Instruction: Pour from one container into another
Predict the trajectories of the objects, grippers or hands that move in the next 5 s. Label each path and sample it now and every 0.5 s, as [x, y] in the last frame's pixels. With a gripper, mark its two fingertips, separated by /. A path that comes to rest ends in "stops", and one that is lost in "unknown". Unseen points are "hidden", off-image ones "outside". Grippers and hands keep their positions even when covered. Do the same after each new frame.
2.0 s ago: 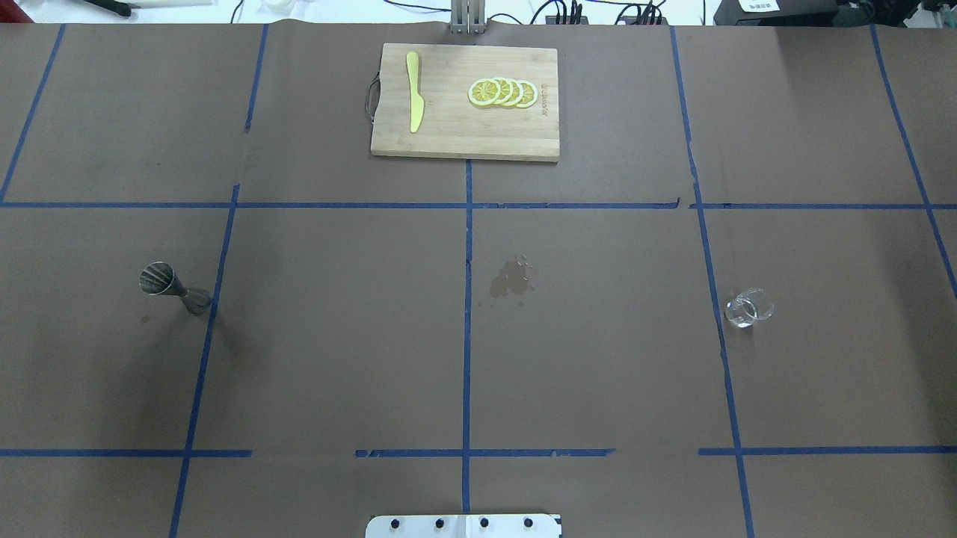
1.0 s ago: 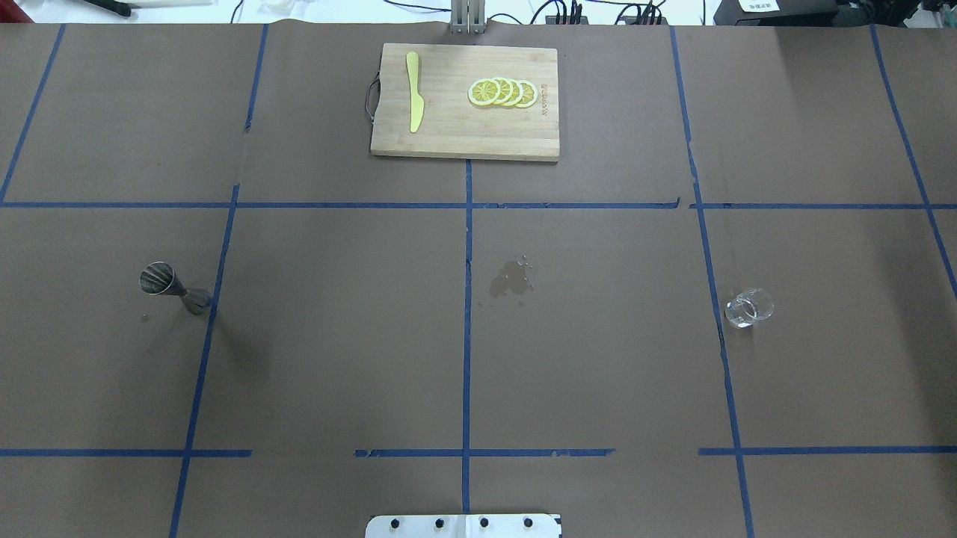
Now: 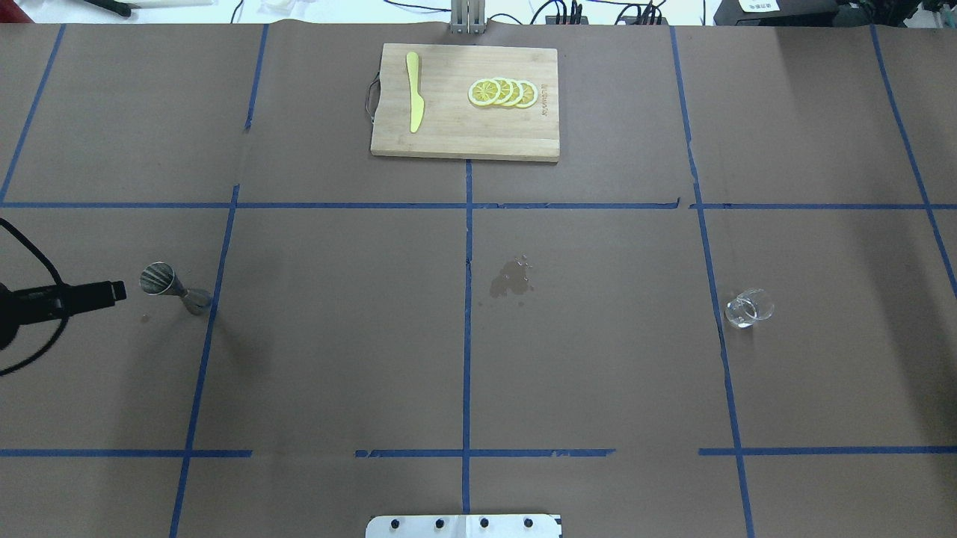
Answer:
robot's left gripper: [55, 299]/[120, 292] [77, 347]/[145, 333] [115, 337]/[180, 322] [142, 322]/[203, 309] [146, 314]/[207, 303] [171, 313]/[230, 303] [163, 307]/[222, 296] [157, 300]/[216, 288] [149, 290]/[208, 277] [153, 282]/[201, 271] [172, 276]/[187, 273]
robot's right gripper: outside outside outside outside [927, 247]/outside [888, 282]/outside [829, 300]/[901, 316] [802, 317]/[871, 333] [793, 332]/[861, 347] [780, 343]/[849, 358] [765, 358]/[833, 372]

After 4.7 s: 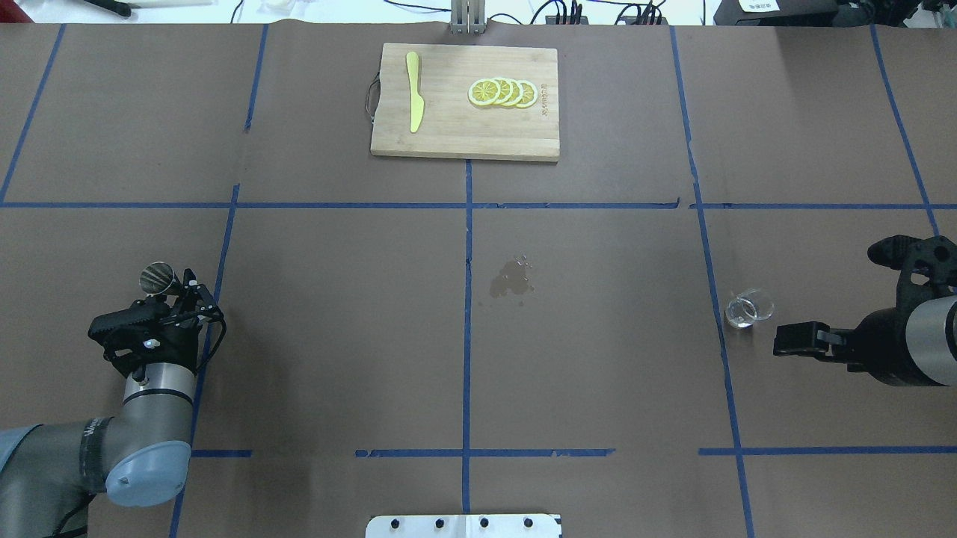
steel jigger: [175, 288] [176, 280] [177, 268] [179, 252] [182, 251] [189, 247] [187, 242] stops
robot's left gripper: [163, 278]/[194, 271] [173, 275]/[187, 272] [183, 263]/[196, 261] [189, 244]/[202, 243] [197, 244]/[211, 244] [204, 241]/[218, 241] [200, 234]/[214, 235] stops
robot's right gripper: [775, 348]/[843, 363] [761, 363]/[829, 376] [763, 360]/[830, 369] [760, 351]/[826, 355] [757, 347]/[818, 347] [759, 336]/[819, 332] [736, 334]/[793, 327] [737, 324]/[795, 315] [723, 306]/[780, 298] [719, 303]/[776, 296] [711, 306]/[766, 298]

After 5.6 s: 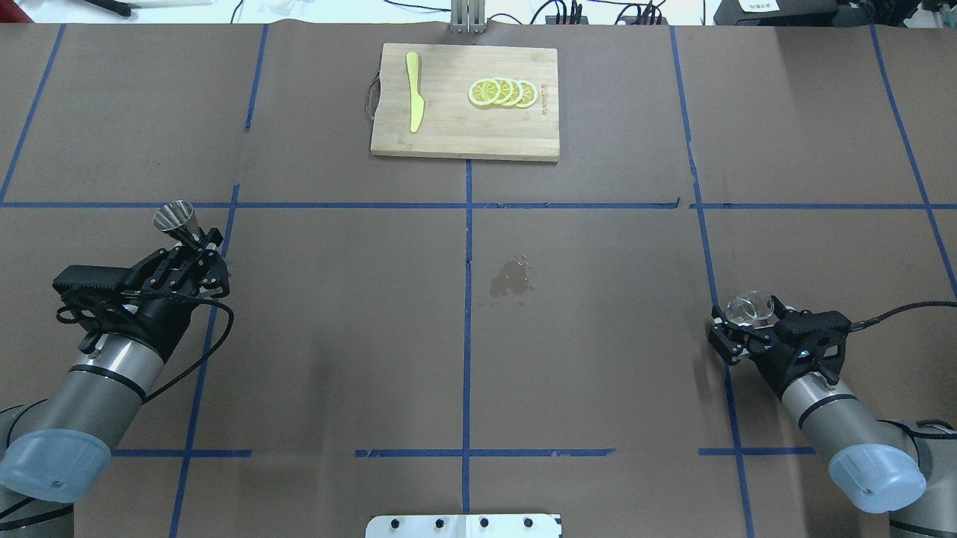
steel jigger: [188, 239] [191, 239] [196, 239] [229, 239] [313, 247] [413, 272] [444, 273] [459, 265] [477, 261] [491, 264] [499, 273]
small clear glass cup: [749, 308] [750, 306] [751, 296] [747, 264] [714, 225] [637, 194] [596, 202] [585, 212] hidden hidden hidden
robot's left gripper: [204, 231]/[217, 231] [205, 231]/[218, 232] [211, 231]/[225, 232] [249, 228]/[262, 230] [346, 246]/[359, 250] [427, 283]/[438, 291] [451, 286]/[462, 294] [463, 273]/[474, 280] [482, 269]/[493, 276] [493, 273]/[504, 280] [502, 284]/[513, 291]
robot's right gripper: [713, 308]/[765, 299] [718, 302]/[755, 296] [725, 288]/[754, 283] [718, 256]/[747, 249] [678, 215]/[707, 200] [608, 204]/[635, 184] [576, 213]/[601, 187] [563, 238]/[584, 208] [549, 238]/[569, 207] [538, 233]/[557, 201] [535, 228]/[553, 196]

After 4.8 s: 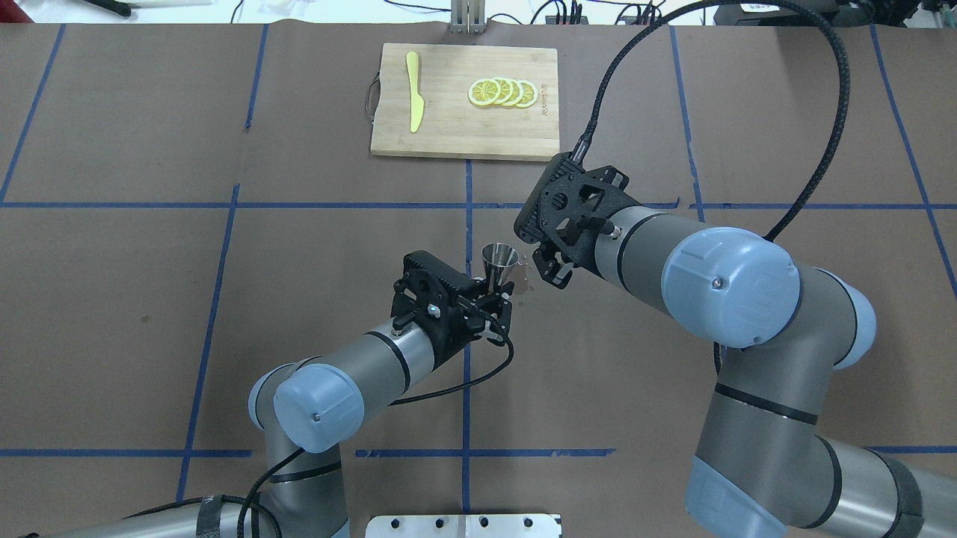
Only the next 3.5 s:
robot's right gripper: [536, 230]/[555, 198] [529, 225]/[547, 192] [525, 233]/[540, 199] [526, 234]/[537, 199] [521, 231]/[531, 195] [518, 234]/[525, 199] [524, 228]/[528, 193] [528, 223]/[531, 188]

